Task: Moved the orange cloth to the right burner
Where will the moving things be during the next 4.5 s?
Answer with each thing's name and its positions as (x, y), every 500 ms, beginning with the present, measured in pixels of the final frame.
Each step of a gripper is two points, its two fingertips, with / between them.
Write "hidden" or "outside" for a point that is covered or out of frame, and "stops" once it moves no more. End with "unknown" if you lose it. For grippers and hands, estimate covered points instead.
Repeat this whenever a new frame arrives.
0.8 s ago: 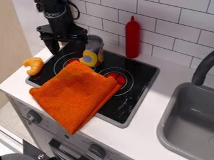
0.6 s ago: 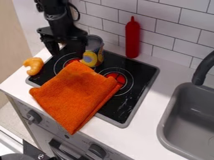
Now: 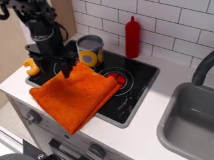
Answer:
orange cloth: (75, 96) (75, 96) (75, 96) (90, 97) (100, 98) (114, 95) (129, 103) (127, 102) (123, 100) (123, 100)
black robot gripper: (44, 73)/(67, 77) (59, 88)/(70, 90) (68, 97)/(72, 98) (87, 99)/(91, 99) (100, 100)/(105, 101) (115, 99)/(120, 99) (129, 105)/(134, 105) (118, 96)/(126, 96) (98, 70)/(118, 70) (86, 59)/(116, 57)

